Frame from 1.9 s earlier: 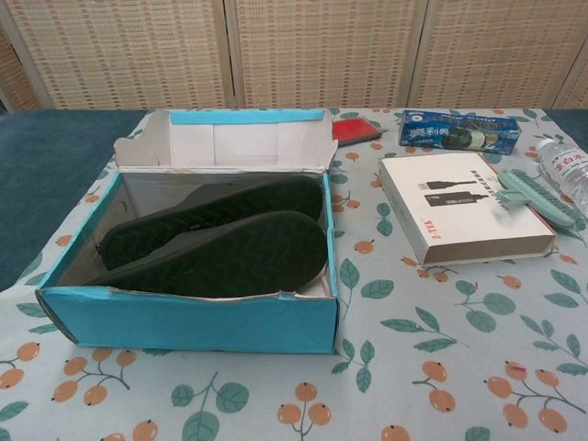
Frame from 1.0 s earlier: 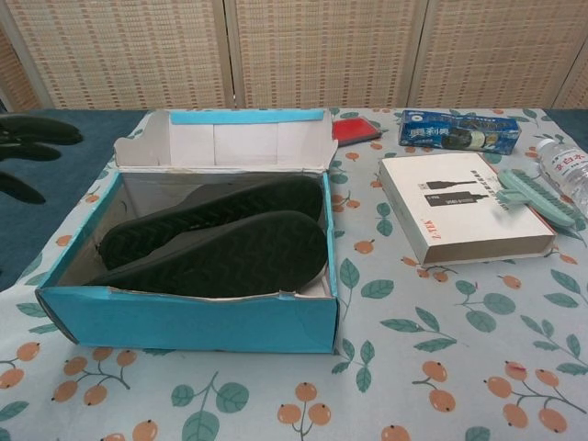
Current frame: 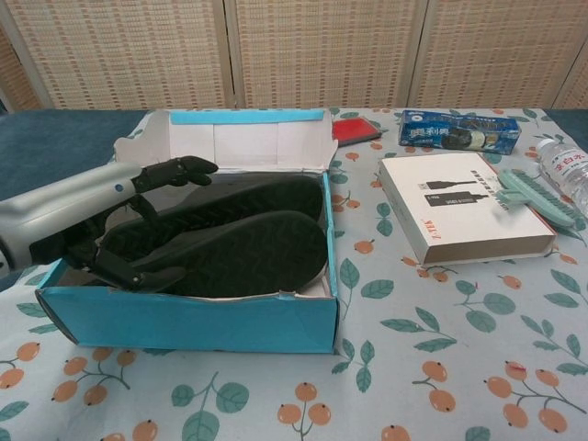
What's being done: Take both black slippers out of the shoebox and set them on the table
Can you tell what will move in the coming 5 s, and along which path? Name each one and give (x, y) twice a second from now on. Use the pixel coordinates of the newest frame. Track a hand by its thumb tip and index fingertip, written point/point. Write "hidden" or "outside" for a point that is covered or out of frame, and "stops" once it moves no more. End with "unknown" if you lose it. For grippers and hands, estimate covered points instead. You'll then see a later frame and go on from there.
black slipper: (210, 263) (208, 266) (196, 274) (203, 249) (203, 232) (203, 238) (225, 234) (226, 217) (203, 138) (70, 115) (4, 140)
black slipper: (213, 221) (213, 222) (206, 229) (212, 225) (213, 210) (214, 213) (231, 211) (223, 225) (222, 245) stops
turquoise shoebox: (200, 243) (200, 244) (191, 251) (196, 248) (196, 238) (199, 243) (220, 243) (213, 240) (220, 254) stops
left robot hand: (186, 272)/(218, 168) (198, 287)/(233, 218) (193, 275)/(215, 229) (200, 242)/(216, 206) (196, 223)/(213, 186) (195, 230)/(212, 190) (217, 230)/(235, 188) (217, 209)/(233, 170) (183, 132)/(187, 84) outside outside
right robot hand: outside outside outside outside outside outside (509, 359)/(385, 233) (441, 379)/(337, 277) (456, 341)/(361, 230) outside outside

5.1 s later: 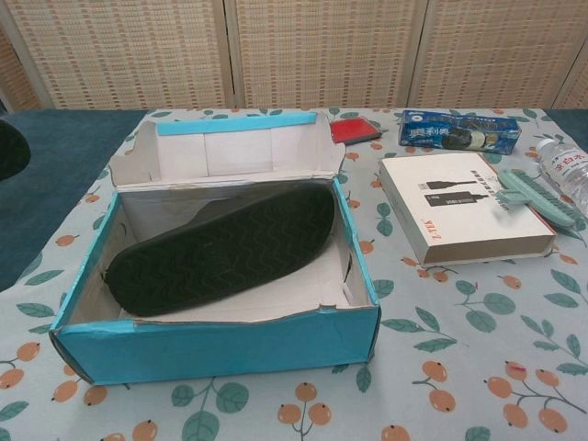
black slipper: (2, 151) (7, 201) (18, 216) (24, 232) (26, 238) stops
black slipper: (221, 248) (221, 248) (221, 248) (221, 248) (221, 248) (221, 248) (221, 250) (219, 253) (223, 221) (198, 190) (212, 171)
turquoise shoebox: (220, 256) (220, 256) (220, 256) (220, 256) (220, 256) (220, 256) (220, 257) (218, 257) (234, 249) (202, 240) (211, 253)
left robot hand: outside outside outside (0, 230)/(56, 112) (114, 250)/(163, 148) (187, 265)/(229, 183) (173, 276)/(212, 211) (169, 280)/(187, 235) (171, 254)/(186, 206) (136, 223)/(155, 173) (146, 206)/(158, 156)

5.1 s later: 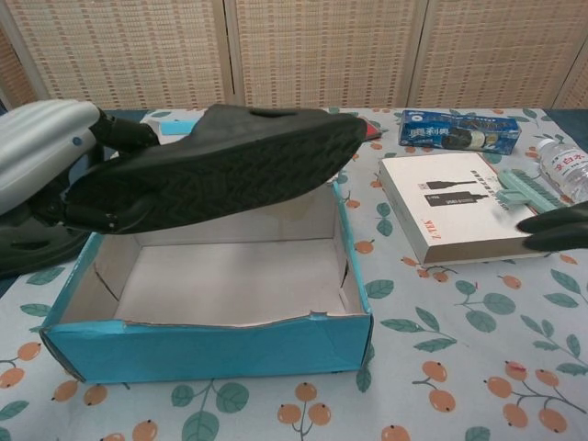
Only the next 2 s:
black slipper: (217, 168) (73, 78) (11, 160) (2, 198) (3, 272)
right robot hand: (586, 354)/(524, 243) (586, 257)/(536, 153) outside outside outside

